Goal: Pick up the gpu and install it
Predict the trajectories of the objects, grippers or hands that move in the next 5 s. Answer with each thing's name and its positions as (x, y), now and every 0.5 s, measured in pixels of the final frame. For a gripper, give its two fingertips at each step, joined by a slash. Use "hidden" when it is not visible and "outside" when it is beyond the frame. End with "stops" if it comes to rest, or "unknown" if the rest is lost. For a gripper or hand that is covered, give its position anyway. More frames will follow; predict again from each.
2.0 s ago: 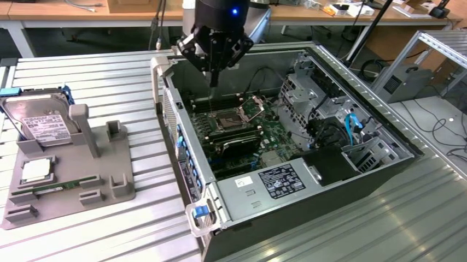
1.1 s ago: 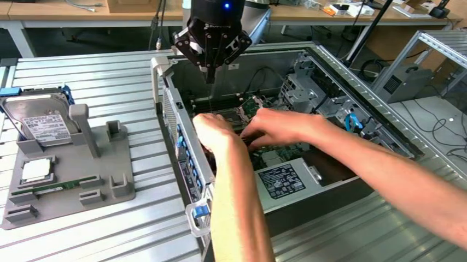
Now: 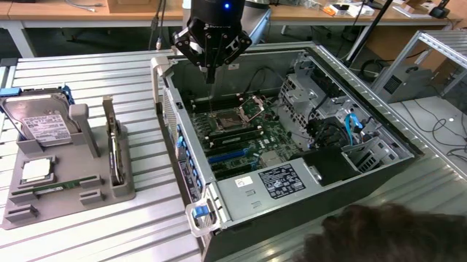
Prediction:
black two-finger gripper: (208, 83)/(212, 83) (208, 83)/(212, 83) (208, 83)/(212, 83) (208, 83)/(212, 83) (204, 84)/(209, 84) (199, 84)/(203, 84) (188, 86)/(192, 86) (168, 88)/(172, 88) (150, 91)/(155, 90) (132, 93)/(137, 92) (117, 95)/(123, 94)

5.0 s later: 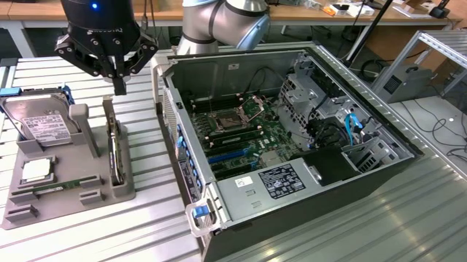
black two-finger gripper: (117, 95)/(123, 94) (117, 95)/(123, 94) (116, 95)/(125, 94) (114, 95)/(128, 94) (109, 96)/(131, 94) (106, 101)/(130, 98) (103, 108)/(127, 104) (99, 115)/(123, 112) (99, 123)/(123, 119) (98, 130)/(121, 126) (98, 136)/(121, 132)

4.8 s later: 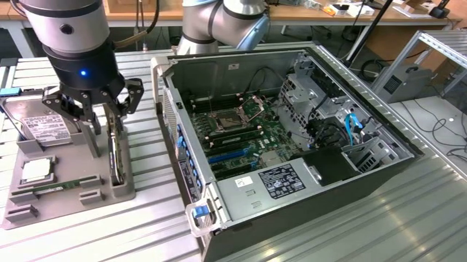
graphics card with metal bracket: (115, 147) (115, 147) (115, 147) (115, 147) (115, 147) (115, 147) (115, 147) (114, 146) (113, 143) (110, 134) (106, 124)
black two-finger gripper: (98, 134)/(120, 130) (99, 139)/(121, 136) (100, 145)/(122, 141) (101, 149)/(122, 146) (103, 151)/(122, 147) (105, 152)/(121, 149) (107, 153)/(120, 150) (108, 151)/(119, 149) (106, 146)/(118, 143) (103, 136)/(115, 133) (99, 125)/(112, 123)

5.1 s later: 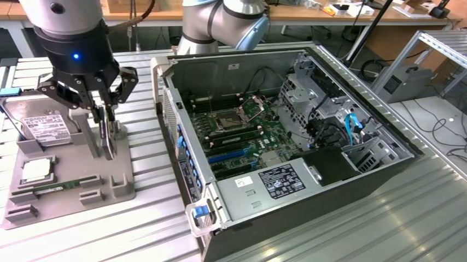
graphics card with metal bracket: (106, 122) (102, 108) (97, 93) (91, 78) (90, 74) (95, 73) (111, 72) (134, 70) (157, 70) (181, 69) (206, 70)
black two-finger gripper: (98, 123)/(112, 121) (93, 107)/(107, 105) (87, 91)/(103, 89) (80, 74)/(98, 72) (79, 70)/(97, 68) (85, 69)/(102, 68) (101, 68)/(117, 67) (125, 66)/(139, 65) (148, 65)/(162, 63) (172, 64)/(184, 62) (197, 65)/(208, 64)

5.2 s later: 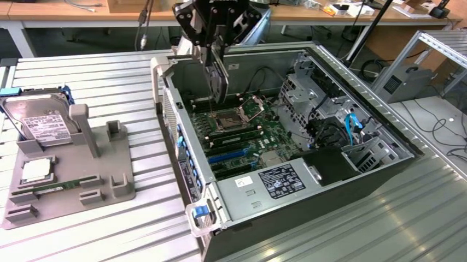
graphics card with metal bracket: (216, 71) (237, 75) (253, 80) (266, 84) (276, 87) (282, 88) (282, 88) (280, 88) (278, 87) (275, 87) (273, 88)
black two-finger gripper: (208, 66)/(218, 65) (230, 71)/(239, 70) (247, 77)/(255, 75) (261, 82)/(268, 79) (272, 85)/(278, 82) (277, 87)/(282, 84) stops

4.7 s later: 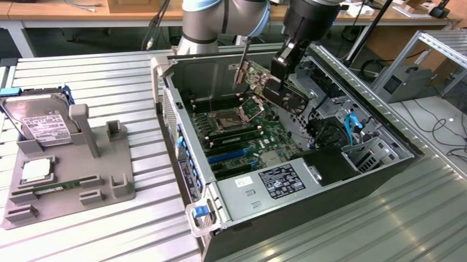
graphics card with metal bracket: (274, 87) (272, 88) (270, 89) (269, 91) (267, 94) (266, 98) (264, 101) (259, 104) (253, 108) (247, 112) (241, 118)
black two-finger gripper: (277, 87)/(280, 84) (277, 88)/(280, 84) (277, 89)/(279, 85) (277, 90)/(279, 86) (277, 91)/(278, 88) (277, 94)/(276, 90) (275, 96)/(274, 92) (270, 100)/(269, 96) (265, 104)/(263, 100) (258, 108)/(256, 104) (251, 114)/(249, 110)

